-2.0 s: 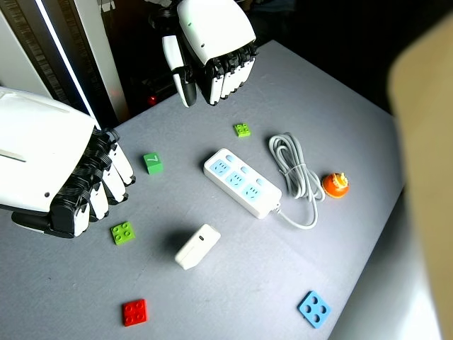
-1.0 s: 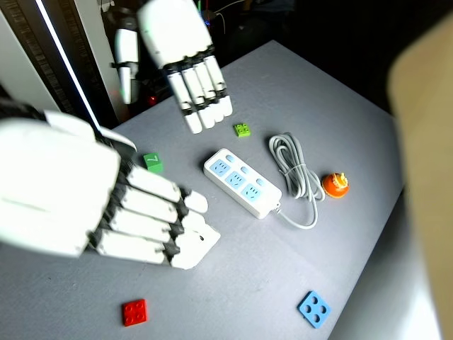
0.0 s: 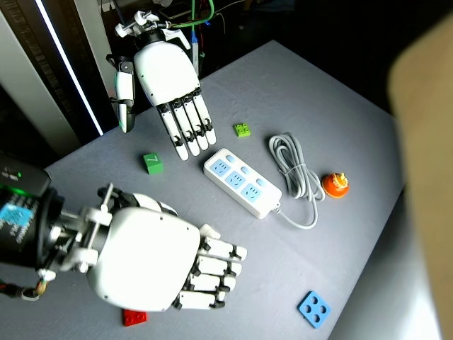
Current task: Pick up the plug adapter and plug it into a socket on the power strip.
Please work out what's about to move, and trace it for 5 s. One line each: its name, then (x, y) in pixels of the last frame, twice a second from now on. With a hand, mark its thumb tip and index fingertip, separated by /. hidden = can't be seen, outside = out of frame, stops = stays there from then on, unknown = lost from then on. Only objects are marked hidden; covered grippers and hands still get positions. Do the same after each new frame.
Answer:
white plug adapter: (197, 246) (197, 246) (197, 246) (197, 246) (197, 246) (196, 246) (195, 246) (189, 251) hidden hidden hidden
left robot hand: (175, 216)/(245, 255) (181, 228)/(244, 263) (188, 231)/(245, 265) (191, 230)/(245, 263) (191, 230)/(240, 262) (192, 232)/(230, 256) (192, 233)/(219, 251) (185, 237)/(212, 257) (177, 230)/(219, 250) (196, 214)/(238, 231) (234, 191)/(266, 204)
right robot hand: (125, 131)/(185, 159) (142, 143)/(199, 167) (151, 150)/(206, 172) (154, 151)/(207, 173) (155, 149)/(207, 173) (155, 147)/(207, 171) (156, 144)/(207, 169) stops

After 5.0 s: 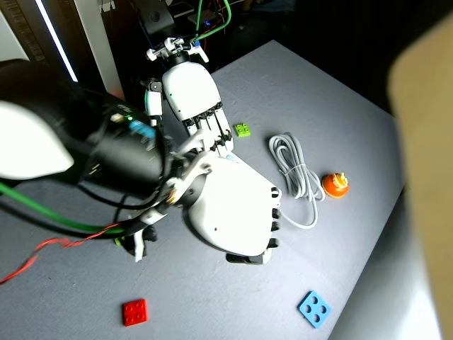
left robot hand: (234, 191)/(266, 204) (241, 183)/(272, 194) (248, 175)/(278, 185) (252, 171)/(280, 180) (250, 173)/(278, 183) stops

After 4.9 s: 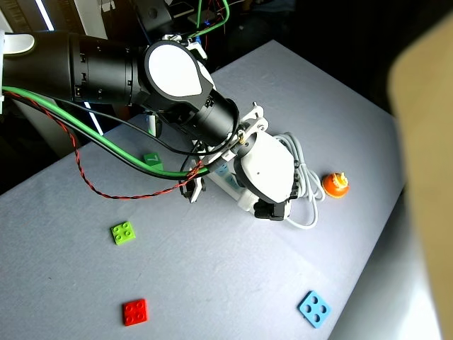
left robot hand: (251, 175)/(277, 185) (251, 173)/(277, 183) (251, 173)/(276, 183) (248, 173)/(275, 182) (245, 173)/(276, 181) (241, 173)/(277, 180) (237, 164)/(290, 163) (219, 153)/(288, 150) (161, 146)/(216, 166) (138, 149)/(178, 171) (125, 154)/(153, 173)
right robot hand: (154, 139)/(207, 164) (154, 139)/(207, 164) (154, 138)/(207, 164) (155, 138)/(207, 164) (155, 138)/(208, 164) (156, 138)/(208, 164) (158, 136)/(211, 161) (166, 134)/(218, 158) (177, 133)/(229, 152) (190, 131)/(229, 140) (203, 128)/(225, 127)

